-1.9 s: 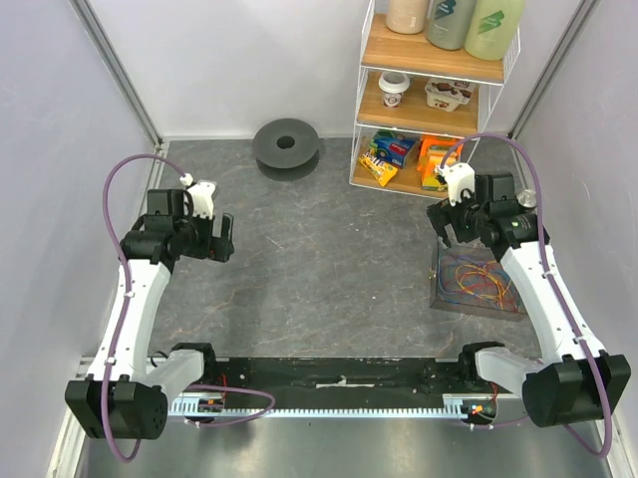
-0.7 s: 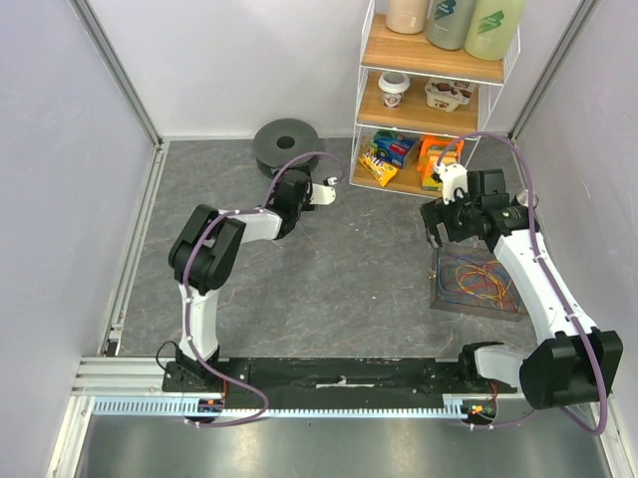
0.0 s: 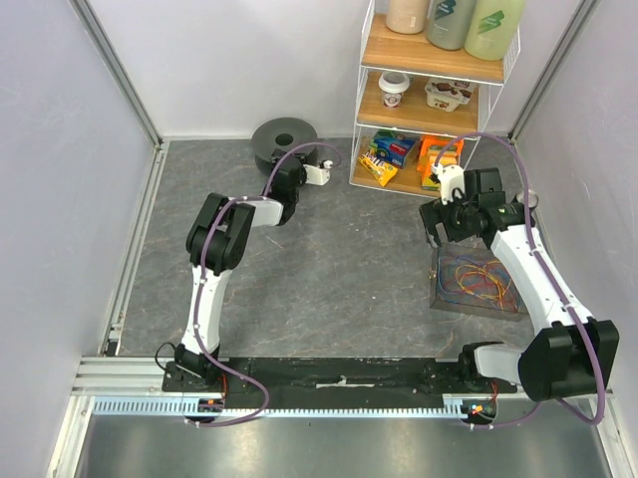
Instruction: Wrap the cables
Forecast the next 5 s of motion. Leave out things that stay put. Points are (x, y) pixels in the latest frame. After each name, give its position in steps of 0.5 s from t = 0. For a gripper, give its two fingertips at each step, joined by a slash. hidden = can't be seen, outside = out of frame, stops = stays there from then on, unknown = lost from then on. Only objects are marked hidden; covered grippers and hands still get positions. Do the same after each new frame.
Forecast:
dark grey spool: (285, 145) (282, 175) (312, 232) (317, 255) (318, 266) (318, 274) stops
robot's left gripper: (279, 150)/(281, 160) (277, 185)/(277, 185) (300, 248)/(300, 248) (307, 281)/(307, 283) (315, 300)/(314, 324) (321, 285)/(327, 320) (297, 233)/(317, 254) (296, 239)/(314, 261) (298, 252)/(314, 273) stops
robot's right gripper: (427, 239)/(457, 225) (429, 239)/(459, 226) (432, 241)/(463, 227) (432, 245)/(463, 231) (431, 247)/(462, 233) (427, 254)/(455, 237) (447, 272)/(472, 251) (484, 290)/(507, 276) (484, 282)/(498, 276) (480, 284)/(491, 280) (484, 282)/(484, 282)

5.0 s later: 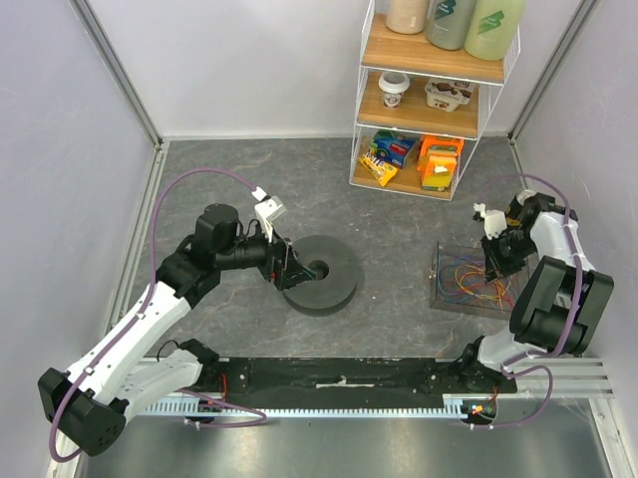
thin red cable: (483, 282) (490, 254) (500, 175) (445, 195) (388, 218) (371, 218) (363, 217) (355, 224) (352, 198) (351, 190) (350, 189)
robot's left gripper: (299, 256)/(315, 275) (296, 254)/(313, 272) (292, 242)/(311, 261) (283, 229)/(302, 246) (295, 228)/(306, 245) (317, 230)/(325, 245) (332, 229)/(340, 239) (338, 226)/(338, 226) (319, 165)/(319, 165) (322, 170)/(322, 170) (319, 176)/(319, 176)
robot's right gripper: (485, 281)/(485, 281) (506, 244)/(506, 244) (521, 167)/(521, 167) (427, 191)/(427, 191) (399, 209)/(399, 209) (381, 207)/(381, 207) (377, 206)/(377, 206) (379, 220)/(379, 220) (380, 235)/(393, 203) (373, 213)/(384, 186) (382, 181)/(383, 181)

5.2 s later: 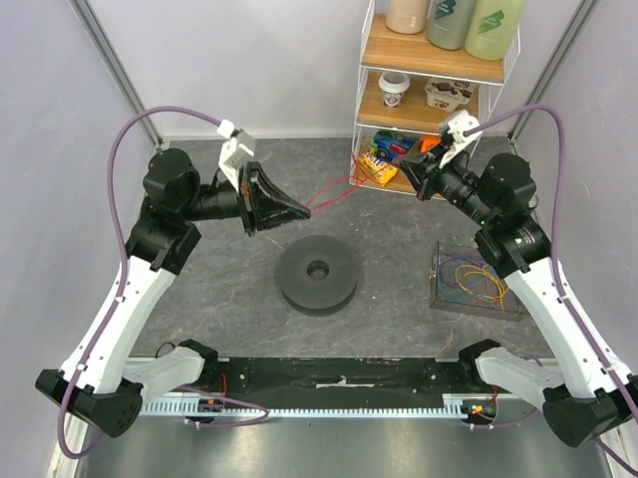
thin red cable: (349, 183) (359, 202) (369, 222) (368, 214) (373, 208) (383, 197) (374, 205) (367, 214) (366, 214) (349, 220) (326, 217)
robot's left gripper: (310, 213)/(310, 213) (294, 197)/(302, 228) (331, 165)/(343, 193) (355, 182)/(369, 210) (331, 234)/(348, 257) (299, 230)/(314, 252) (296, 196)/(306, 234) (305, 188)/(311, 223) (321, 201)/(322, 212) (307, 180)/(307, 180) (274, 144)/(274, 144)
robot's right gripper: (398, 157)/(398, 157) (390, 158)/(390, 158) (382, 166)/(382, 166) (379, 158)/(379, 158) (397, 120)/(397, 120) (406, 99)/(406, 99) (391, 122)/(391, 122) (382, 136)/(382, 136) (377, 134)/(377, 134) (354, 163)/(367, 142) (378, 227)/(397, 207)

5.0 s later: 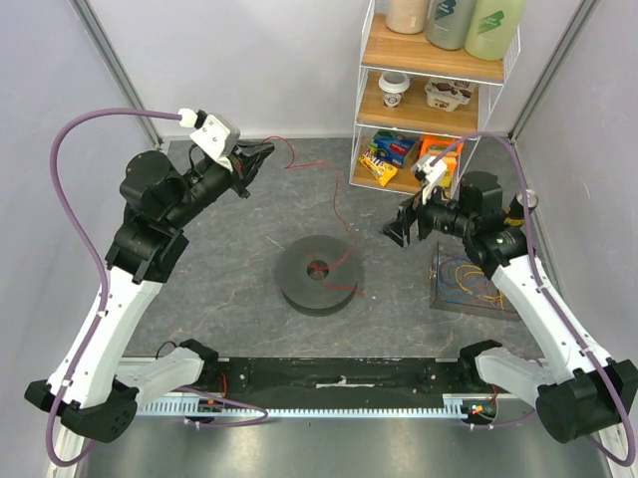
thin red cable: (325, 217) (323, 214) (320, 212) (320, 213) (320, 215) (335, 208) (353, 201) (362, 202) (363, 206) (363, 209) (354, 206)
robot's left gripper: (274, 144)/(274, 144) (273, 154)/(273, 154) (274, 156)/(274, 156) (275, 159)/(275, 159) (269, 164)/(269, 164) (206, 158)/(206, 158) (165, 187)/(165, 187) (163, 192)/(163, 192) (168, 194)/(168, 194) (165, 197)/(165, 197) (147, 206)/(147, 206)
robot's right gripper: (378, 228)/(397, 208) (381, 280)/(390, 259) (369, 290)/(378, 271) (361, 293)/(368, 277) (368, 275)/(368, 275) (465, 214)/(465, 214) (549, 224)/(549, 224) (569, 232)/(569, 232) (569, 238)/(569, 238) (563, 238)/(563, 238) (539, 224)/(539, 224)

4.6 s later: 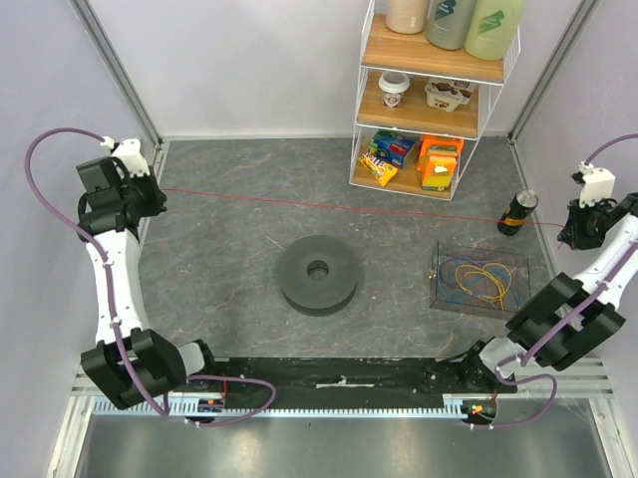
thin red cable: (363, 209) (352, 206) (342, 202) (335, 221) (346, 239) (362, 245) (365, 246) stops
robot's left gripper: (164, 197)/(164, 197) (146, 205)/(146, 205) (141, 207)/(141, 207) (174, 192)/(174, 192) (244, 178)/(244, 178) (299, 193)/(299, 193) (310, 195)/(310, 195) (311, 200)/(311, 200) (284, 189)/(294, 202) (297, 202)/(301, 213) (306, 226)/(307, 228)
robot's right gripper: (560, 236)/(560, 236) (536, 221)/(536, 221) (537, 213)/(537, 213) (506, 213)/(508, 212) (467, 224)/(488, 203) (364, 205)/(374, 181) (327, 211)/(335, 191) (321, 210)/(323, 204) (327, 208)/(327, 208) (326, 219)/(326, 219) (324, 226)/(324, 226)

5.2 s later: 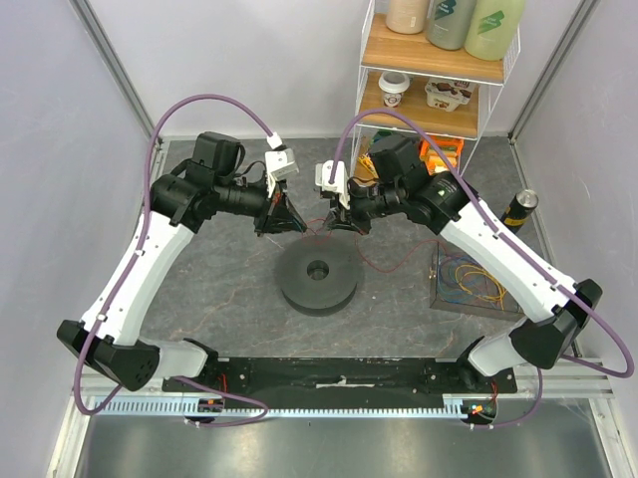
robot's left gripper: (307, 229)/(307, 229) (309, 228)/(309, 228) (308, 228)/(308, 228) (308, 221)/(308, 221) (308, 207)/(308, 207) (305, 202)/(305, 202) (304, 198)/(304, 198) (301, 192)/(301, 192) (301, 191)/(301, 191) (298, 189)/(298, 189) (296, 189)/(296, 189)
robot's right gripper: (323, 227)/(323, 227) (323, 227)/(323, 227) (324, 226)/(324, 226) (323, 227)/(323, 227) (313, 233)/(313, 233) (326, 229)/(333, 201) (307, 221)/(317, 186) (303, 209)/(308, 194) (304, 203)/(306, 200) stops

